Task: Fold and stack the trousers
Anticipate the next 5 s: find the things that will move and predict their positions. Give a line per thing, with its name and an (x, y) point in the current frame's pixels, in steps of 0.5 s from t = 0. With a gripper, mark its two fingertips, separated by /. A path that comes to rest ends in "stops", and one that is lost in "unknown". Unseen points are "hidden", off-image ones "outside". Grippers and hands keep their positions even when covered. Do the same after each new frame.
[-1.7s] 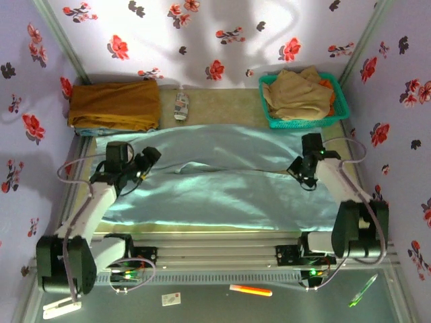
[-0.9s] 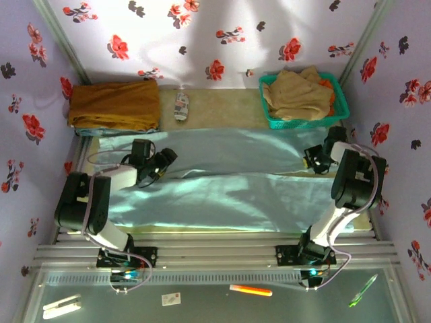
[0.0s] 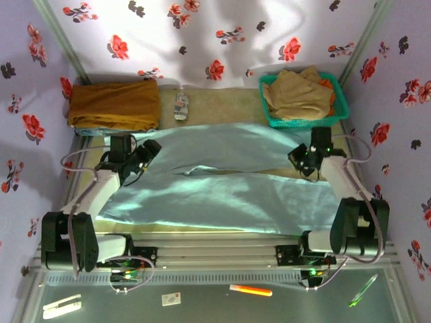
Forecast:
light blue trousers: (222, 178) (222, 175) (222, 174) (222, 174) (222, 174) (222, 176) (222, 176) (222, 175) (223, 175) (222, 167) (220, 160)
robot's left gripper: (148, 162)/(158, 148) (148, 184)/(158, 170) (138, 181)/(148, 167) (106, 206)/(112, 184) (104, 229)/(107, 209) (106, 229)/(108, 220) (107, 211)/(107, 210) (108, 199)/(108, 199) (109, 197)/(109, 196) (108, 195)/(109, 194) (100, 173)/(100, 173)
robot's right gripper: (292, 161)/(292, 161) (293, 187)/(294, 187) (295, 174)/(295, 174) (280, 167)/(281, 168) (275, 168)/(276, 169) (276, 166)/(278, 168) (284, 170)/(290, 176) (307, 204)/(311, 214) (289, 218)/(293, 228) (292, 224)/(293, 225) (300, 193)/(300, 194)

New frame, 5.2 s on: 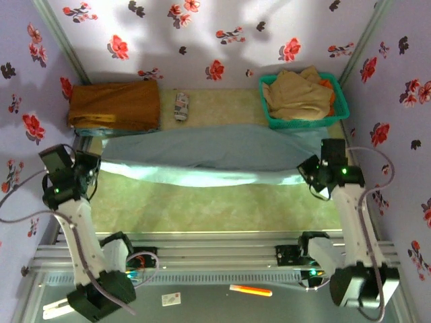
light blue trousers: (220, 157) (217, 154) (214, 152) (217, 155) (221, 161) (225, 167) (225, 172) (224, 172) (222, 171) (217, 170) (212, 166)
robot's left gripper: (96, 158)/(96, 158) (106, 130)/(106, 130) (109, 131)/(109, 131) (100, 132)/(109, 113) (141, 152)/(141, 152) (141, 185)/(141, 185) (132, 168)/(134, 166) (163, 184)/(167, 180) (149, 179)/(152, 176) (135, 176)/(137, 173) (128, 168)/(130, 165)
robot's right gripper: (303, 172)/(304, 173) (294, 133)/(295, 133) (281, 128)/(282, 128) (264, 131)/(275, 135) (216, 157)/(224, 159) (231, 176)/(242, 178) (235, 167)/(249, 169) (265, 168)/(280, 173) (271, 175)/(284, 184) (282, 141)/(296, 153) (277, 174)/(277, 174)

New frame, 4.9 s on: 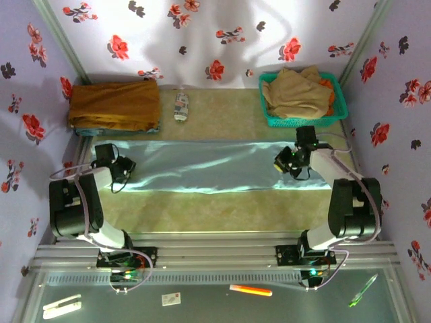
light blue trousers: (213, 166) (209, 166) (207, 165) (205, 165) (195, 164) (194, 164) (193, 164) (192, 165) (191, 165) (201, 165) (211, 166)
robot's left gripper: (130, 169)/(132, 166) (118, 167)/(119, 164) (136, 151)/(139, 147) (182, 171)/(186, 169) (171, 169)/(174, 166) (167, 171)/(171, 169) (165, 172)/(175, 166) (164, 172)/(175, 164) (159, 171)/(171, 162) stops
robot's right gripper: (276, 165)/(277, 166) (289, 178)/(290, 178) (297, 159)/(300, 163) (284, 164)/(289, 168) (286, 165)/(294, 170) (294, 175)/(294, 175) (314, 145)/(322, 152) (306, 160)/(322, 170) (303, 172)/(310, 176) (308, 159)/(309, 160) (326, 147)/(327, 149)

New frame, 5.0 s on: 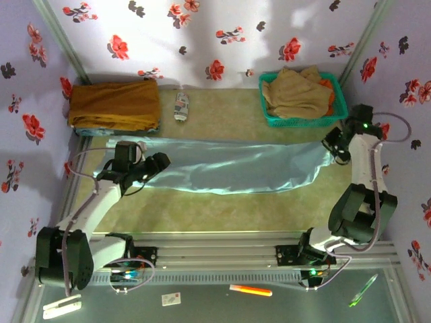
light blue trousers: (211, 166) (196, 164) (185, 165) (183, 165) (182, 165) (182, 165) (182, 165) (182, 165) (182, 166) (183, 167) (202, 172)
robot's left gripper: (157, 170)/(168, 161) (155, 176)/(166, 167) (149, 178)/(161, 168) (149, 177)/(161, 167) (168, 153)/(183, 147) (202, 148)/(217, 153) (205, 153)/(205, 153) (172, 141)/(184, 140) (187, 150)/(189, 149) (187, 175)/(187, 175) (210, 183)/(210, 183)
robot's right gripper: (327, 148)/(328, 149) (248, 142)/(249, 142) (197, 155)/(198, 155) (182, 163)/(197, 164) (237, 157)/(251, 161) (257, 173)/(272, 178) (256, 174)/(270, 179) (256, 173)/(270, 178) (256, 173)/(256, 173) (254, 185)/(254, 185) (285, 181)/(285, 182)

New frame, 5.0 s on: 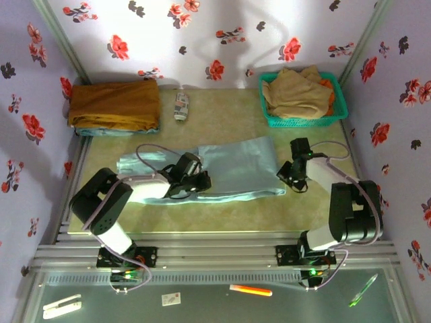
light blue trousers: (203, 172) (203, 172) (200, 173) (214, 171) (236, 168) (219, 166) (207, 169) (200, 170) (198, 170) stops
robot's left gripper: (210, 183)/(210, 183) (177, 163)/(186, 158) (145, 175)/(154, 167) (140, 175)/(149, 167) (143, 185)/(150, 179) (152, 184)/(152, 184) (161, 181)/(161, 181) (161, 181)/(161, 181) (143, 193)/(152, 183) (150, 162)/(154, 159) (170, 186)/(170, 186)
robot's right gripper: (284, 181)/(285, 182) (274, 164)/(285, 172) (274, 168)/(275, 168) (292, 161)/(292, 161) (305, 140)/(305, 140) (245, 128)/(245, 128) (196, 140)/(196, 140) (165, 150)/(165, 150) (146, 156)/(160, 160) (222, 143)/(222, 144) (226, 184)/(227, 184)

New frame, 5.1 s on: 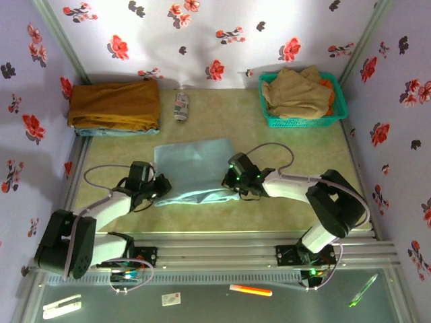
light blue trousers: (196, 172) (198, 172) (198, 172) (199, 172) (204, 173) (208, 174) (208, 177) (208, 178) (206, 175) (203, 165) (203, 164)
robot's left gripper: (169, 185)/(169, 185) (163, 179)/(163, 179) (191, 194)/(191, 194) (179, 185)/(179, 185) (181, 165)/(181, 165) (198, 186)/(198, 186) (203, 205)/(203, 205) (209, 185)/(214, 185) (147, 142)/(158, 137) (142, 134)/(150, 130) (147, 131)/(153, 128)
robot's right gripper: (227, 183)/(227, 183) (230, 172)/(230, 173) (229, 152)/(229, 152) (237, 160)/(238, 161) (238, 193)/(238, 193) (243, 179)/(243, 179) (240, 170)/(240, 170) (256, 162)/(264, 165) (239, 186)/(247, 190) (243, 162)/(253, 166) (243, 164)/(253, 168)

